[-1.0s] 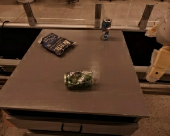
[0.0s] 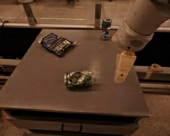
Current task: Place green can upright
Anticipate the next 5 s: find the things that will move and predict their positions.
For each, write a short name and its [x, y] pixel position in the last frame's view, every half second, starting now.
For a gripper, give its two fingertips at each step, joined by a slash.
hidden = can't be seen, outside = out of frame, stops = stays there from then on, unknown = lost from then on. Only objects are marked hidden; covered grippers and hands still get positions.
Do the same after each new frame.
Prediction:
green can: [79, 79] [79, 79] [79, 79] [79, 79] [79, 80] [80, 77] [85, 67] [89, 58] [97, 40] [100, 35] [100, 39]
robot gripper: [118, 81]/[112, 40] [106, 89]/[102, 46] [94, 96]/[92, 53] [83, 101]/[84, 58] [78, 97]/[80, 65] [76, 89]/[79, 68] [80, 79]/[82, 60] [83, 68]/[86, 51] [90, 48]/[93, 33] [92, 41]/[95, 28] [93, 44]/[96, 31]

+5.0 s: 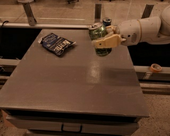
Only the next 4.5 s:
green can: [100, 39] [99, 45] [97, 52] [96, 58] [92, 63] [90, 66] [91, 67] stops
robot gripper: [93, 44]/[96, 31] [93, 50]/[95, 36] [92, 57]/[94, 43] [90, 64]/[93, 49] [88, 69]/[89, 54] [88, 74]/[87, 56] [97, 81]/[90, 54] [109, 81]/[100, 48] [127, 66]/[122, 34] [147, 51]/[150, 18]

